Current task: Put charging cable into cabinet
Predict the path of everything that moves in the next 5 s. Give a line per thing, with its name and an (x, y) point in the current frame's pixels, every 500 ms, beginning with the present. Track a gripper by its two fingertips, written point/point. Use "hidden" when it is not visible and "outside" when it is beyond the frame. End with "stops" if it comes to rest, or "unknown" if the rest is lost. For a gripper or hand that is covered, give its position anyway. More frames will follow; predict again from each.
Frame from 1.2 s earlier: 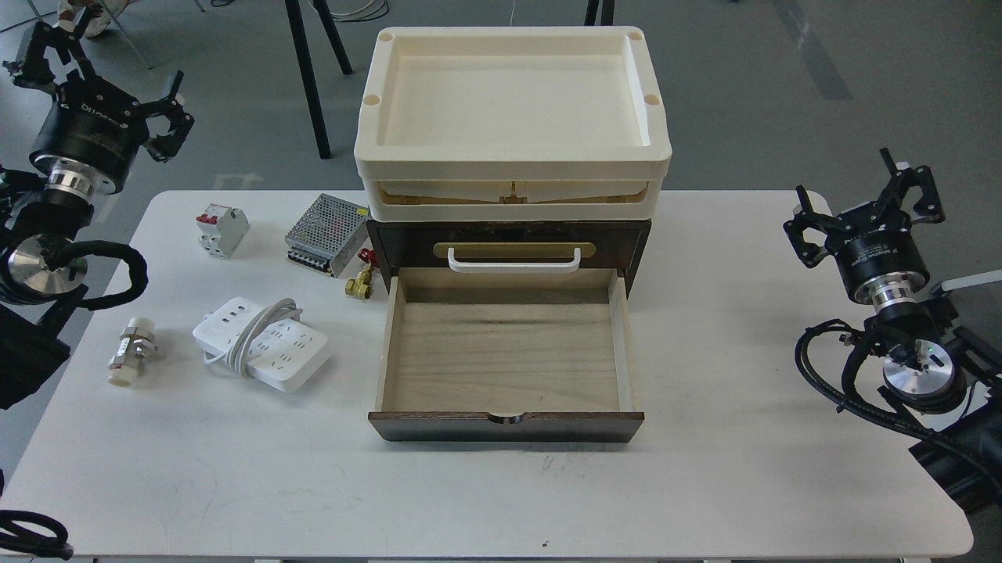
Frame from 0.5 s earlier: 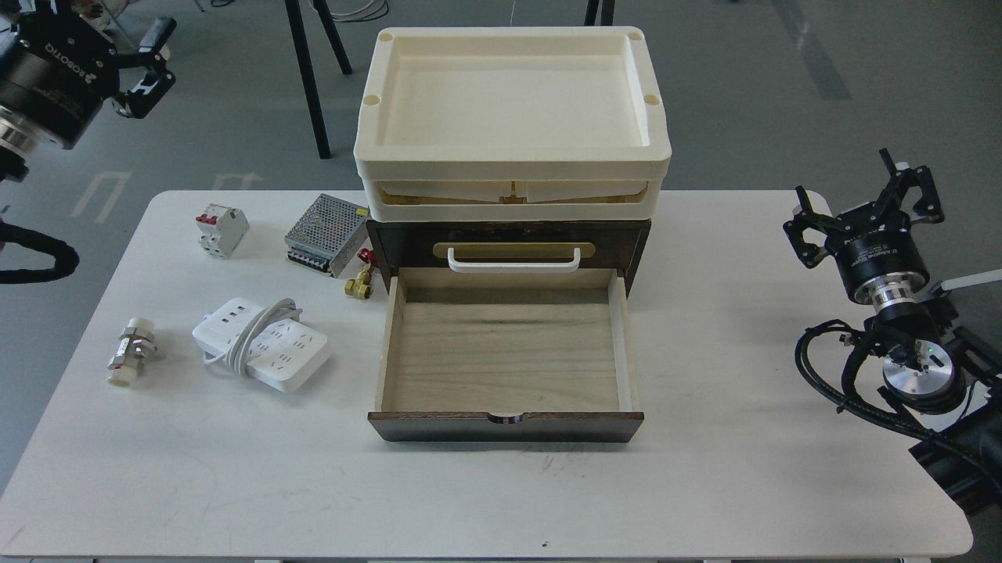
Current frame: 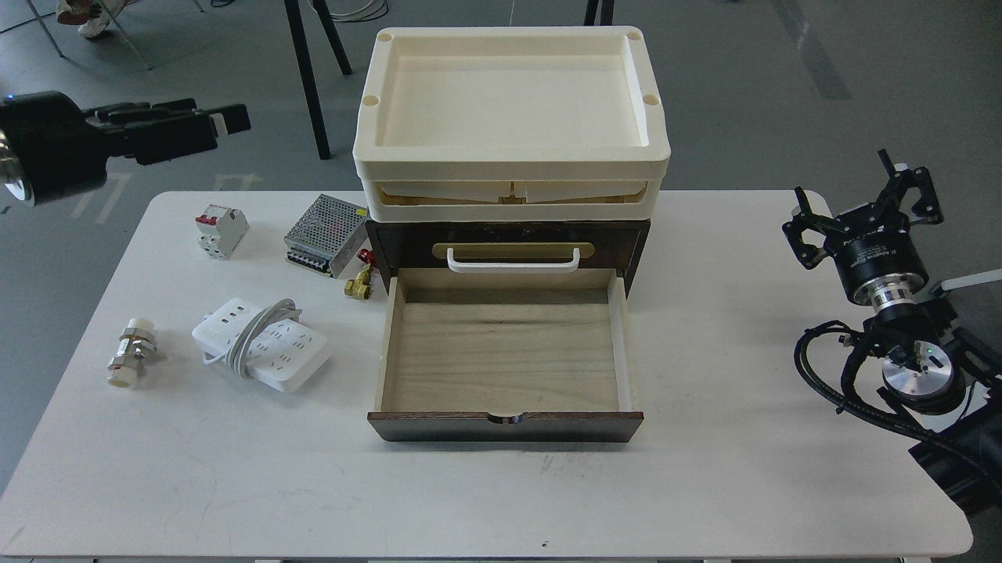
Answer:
white power strip with coiled cable: (263, 344) (263, 344) (265, 343) (237, 301) (225, 196) (417, 159) (692, 344) (600, 367) (513, 341) (494, 346) (481, 353)
robot's left gripper: (237, 94)/(195, 100) (261, 291)/(218, 257) (287, 324)/(274, 314) (264, 310)/(264, 310) (174, 148)/(174, 148) (427, 39)/(427, 38) (733, 347)/(733, 346) (588, 344)/(587, 342) (525, 316)/(524, 313) (497, 325)/(483, 306) (540, 332)/(501, 283)

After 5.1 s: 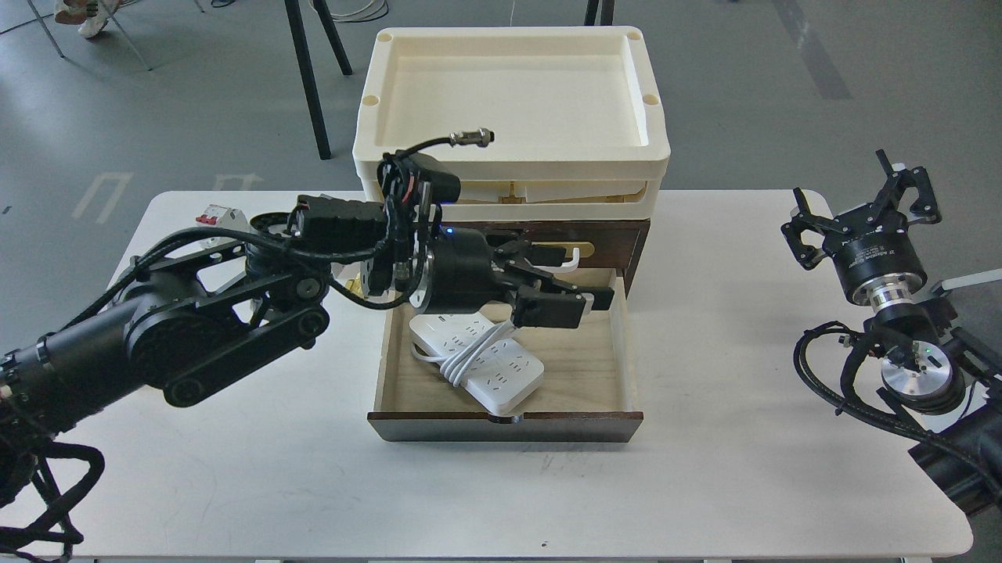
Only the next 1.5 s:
robot's left gripper: (590, 308)/(547, 267) outside outside/(147, 49) unknown

